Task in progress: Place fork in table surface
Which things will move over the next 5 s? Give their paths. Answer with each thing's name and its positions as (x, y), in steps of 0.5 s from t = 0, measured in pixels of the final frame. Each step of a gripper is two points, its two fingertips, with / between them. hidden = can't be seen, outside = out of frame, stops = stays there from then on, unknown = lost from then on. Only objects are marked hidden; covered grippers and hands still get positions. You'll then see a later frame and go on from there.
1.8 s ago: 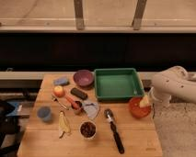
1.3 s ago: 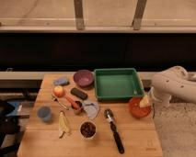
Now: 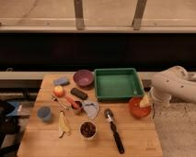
robot's right gripper: (144, 105)/(167, 104) (142, 104)/(166, 101) (125, 95)/(146, 89) (107, 91)/(125, 80) (108, 91)/(126, 80) (100, 93)/(117, 81) (83, 92)/(98, 79) (69, 94)/(82, 79) (67, 93)/(80, 79) (61, 97)/(73, 83) (57, 101)/(68, 88)

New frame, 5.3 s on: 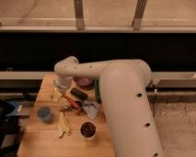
metal fork: (60, 102) (60, 102) (60, 102) (60, 102) (60, 102) (58, 103) (55, 106) (55, 104) (56, 98) (58, 91) (58, 91)
blue plastic cup: (45, 114) (45, 114) (45, 114) (42, 116) stops
robot's right gripper: (57, 101)/(68, 88) (57, 103)/(68, 90) (53, 109)/(65, 96) (49, 111)/(61, 98) (49, 111)/(59, 101) (53, 106)/(56, 103) (55, 106)/(55, 105) (55, 106)/(56, 105) (58, 99)/(58, 99) (59, 90)/(60, 89) (58, 90)/(59, 90)

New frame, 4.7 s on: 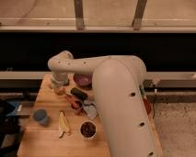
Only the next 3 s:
metal fork: (58, 90) (57, 92) (57, 97) (56, 101) (56, 104) stops
robot's right gripper: (59, 90)/(59, 89) (58, 91)/(59, 91) (57, 97)/(58, 96) (55, 103)/(56, 102) (54, 106)/(58, 101) (50, 109)/(61, 97) (50, 109)/(61, 96)

